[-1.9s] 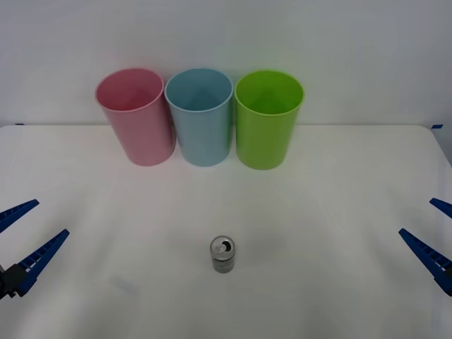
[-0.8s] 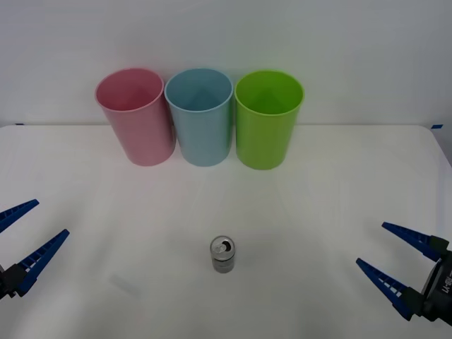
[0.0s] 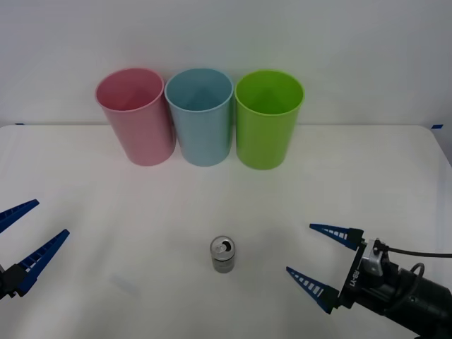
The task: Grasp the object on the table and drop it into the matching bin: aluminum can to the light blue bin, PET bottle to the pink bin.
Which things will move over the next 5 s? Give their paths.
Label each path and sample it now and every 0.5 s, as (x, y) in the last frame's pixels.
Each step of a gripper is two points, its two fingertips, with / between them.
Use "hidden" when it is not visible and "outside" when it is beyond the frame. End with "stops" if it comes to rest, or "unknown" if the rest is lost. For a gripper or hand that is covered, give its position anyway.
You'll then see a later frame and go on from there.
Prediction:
aluminum can: (222, 254) (222, 254) (222, 254) (222, 254) (222, 254) (222, 254) (222, 254) (227, 245) (232, 234) (237, 224) (247, 186)
robot's right gripper: (289, 266)/(311, 227) (254, 268)/(276, 230) (232, 268)/(254, 229) (215, 269)/(238, 230) (206, 271)/(229, 231) (198, 270)/(221, 231) (195, 267)/(218, 230) (205, 251)/(210, 243) (213, 241)/(215, 238) (226, 219)/(228, 216) (238, 182)/(240, 180)

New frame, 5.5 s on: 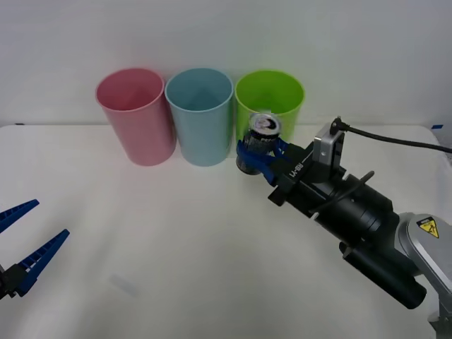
aluminum can: (258, 143) (237, 108) (218, 77) (206, 62) (201, 56) hidden hidden hidden hidden hidden hidden
robot's right gripper: (242, 132)/(244, 130) (227, 98)/(230, 96) (207, 71)/(209, 70) (195, 54)/(198, 54) (189, 50)/(192, 49) (175, 54)/(201, 48) (171, 58)/(210, 47) (184, 77)/(222, 60) (213, 121)/(251, 94) (260, 179)/(294, 143) (306, 223)/(340, 186)

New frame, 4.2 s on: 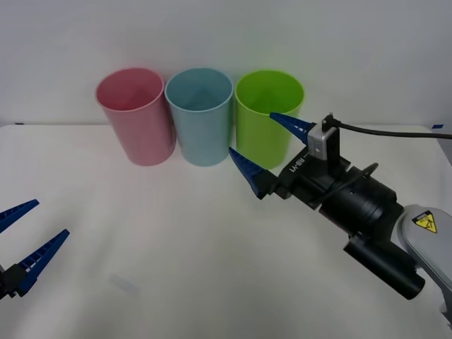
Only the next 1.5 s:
robot's right gripper: (231, 144)/(268, 113) (280, 199)/(313, 161) (323, 238)/(356, 201) (355, 264)/(382, 226)

